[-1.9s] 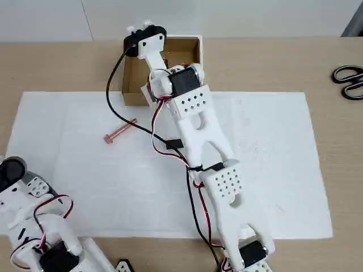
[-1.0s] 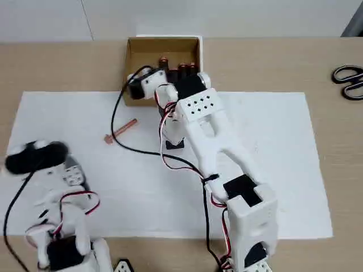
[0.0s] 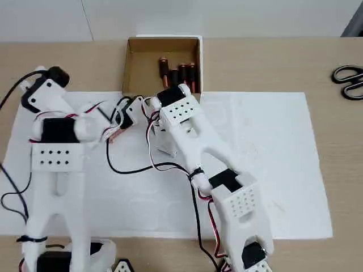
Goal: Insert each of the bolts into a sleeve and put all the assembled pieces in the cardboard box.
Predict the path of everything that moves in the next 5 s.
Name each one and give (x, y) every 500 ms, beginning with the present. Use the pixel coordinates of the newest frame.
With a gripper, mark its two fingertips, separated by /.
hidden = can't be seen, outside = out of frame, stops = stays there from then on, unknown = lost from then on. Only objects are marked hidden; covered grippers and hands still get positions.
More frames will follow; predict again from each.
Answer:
left gripper: (85, 129)/(92, 124) (86, 125)/(96, 115) (74, 116)/(83, 105) (66, 125)/(74, 116) (64, 134)/(72, 128) stops
right gripper: (175, 153)/(184, 141) (180, 151)/(187, 140) (187, 150)/(193, 139) (191, 128)/(202, 120) (173, 117)/(189, 112) (168, 116)/(184, 109) (167, 121)/(182, 113) (170, 126)/(184, 116) (171, 124)/(185, 115) (166, 121)/(180, 112) (162, 119)/(176, 111)

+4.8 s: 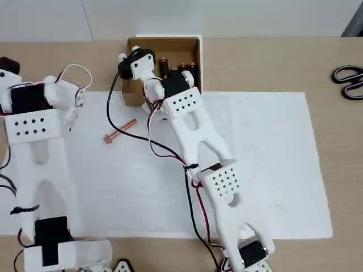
black sleeve: hidden hidden hidden hidden hidden (203, 120) (205, 126) (205, 131) stops
right gripper: (163, 118)/(177, 110) (162, 121)/(176, 113) (161, 123)/(175, 115) (162, 124)/(175, 116) (165, 123)/(178, 115) (185, 120)/(199, 115) (200, 126)/(213, 122) (200, 133)/(212, 129) (200, 133)/(211, 129) (199, 134)/(210, 130) (198, 135)/(209, 131)

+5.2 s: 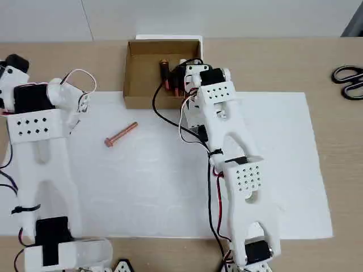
left gripper: (63, 137)/(70, 131) (81, 139)/(89, 130) (99, 140)/(108, 128) (107, 143)/(115, 128) (108, 146)/(113, 130) (108, 148)/(112, 132) (108, 149)/(111, 133) (108, 149)/(111, 135) (110, 149)/(111, 136) (111, 147)/(112, 136) (112, 143)/(113, 135)
right gripper: (198, 135)/(208, 131) (215, 134)/(226, 131) (232, 134)/(244, 131) (240, 143)/(251, 141) (240, 159)/(251, 157) (240, 166)/(251, 163) stops

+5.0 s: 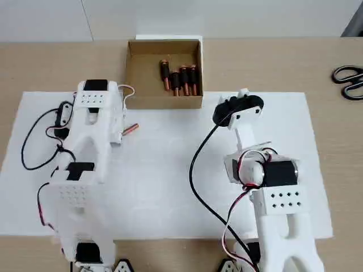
copper bolt: (121, 134) (121, 138) (120, 139) (120, 139) (120, 139) (120, 138) (119, 136) (117, 126) (112, 105) (108, 88) hidden
black sleeve: hidden hidden hidden (218, 146) (216, 147) (216, 148) (218, 149) (219, 149) (218, 147) (218, 144) (223, 136)
left gripper: (112, 143)/(113, 135) (109, 122)/(112, 116) (100, 102)/(105, 98) (107, 115)/(115, 108) (115, 139)/(120, 127) (114, 144)/(116, 132) (113, 142)/(114, 132) (108, 131)/(109, 123) (99, 108)/(102, 99) (100, 93)/(105, 86) (138, 114)/(149, 115)
right gripper: (240, 166)/(251, 163) (240, 166)/(250, 164) (226, 155)/(237, 151) (214, 147)/(225, 142) (211, 148)/(222, 144) (211, 149)/(222, 145) (212, 150)/(223, 146) (213, 150)/(224, 146) (213, 149)/(223, 144) (213, 145)/(224, 140) (216, 134)/(230, 129)

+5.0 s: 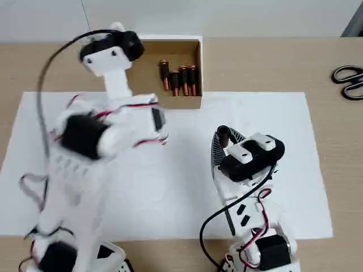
copper bolt: hidden (146, 107) (164, 90) (171, 94) (184, 109) (191, 117) (193, 124) (197, 133) (197, 137) hidden (161, 61)
black sleeve: (223, 136) (202, 134) (199, 133) (197, 134) (198, 130) (199, 128) (198, 130) (198, 135) (199, 141) hidden (161, 59)
left gripper: (138, 114)/(149, 115) (132, 103)/(148, 101) (145, 91)/(165, 87) (156, 93)/(174, 91) (172, 105)/(188, 105) (179, 114)/(194, 115) (171, 107)/(195, 115) (144, 97)/(175, 109) (81, 107)/(87, 107) (86, 124)/(90, 124) (92, 135)/(97, 135)
right gripper: (216, 134)/(230, 129) (194, 134)/(208, 126) (191, 134)/(206, 125) (190, 134)/(204, 126) (191, 131)/(203, 123) (191, 129)/(203, 121) (190, 131)/(203, 122) (189, 135)/(202, 125) (189, 129)/(202, 121) (185, 88)/(197, 82) (164, 69)/(175, 64)

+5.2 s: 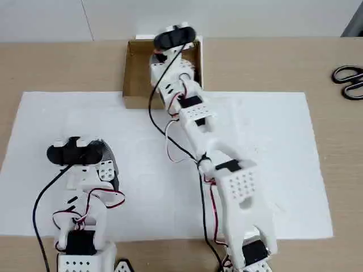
copper bolt: (161, 61) (156, 62) hidden (142, 81) (139, 81) stops
black sleeve: (161, 59) (155, 63) hidden (143, 82) (140, 83) stops
left gripper: (95, 140)/(100, 139) (95, 140)/(100, 139) (95, 142)/(101, 141) (98, 152)/(103, 150) (99, 156)/(105, 154) (99, 156)/(105, 155) (100, 159)/(105, 158) (100, 163)/(106, 162) stops
right gripper: (155, 61)/(167, 56) (150, 66)/(163, 62) (154, 72)/(172, 68) (177, 84)/(191, 81) (188, 112)/(201, 107) (217, 153)/(227, 149) (228, 166)/(236, 164) (233, 172)/(240, 170) (238, 177)/(244, 176) stops

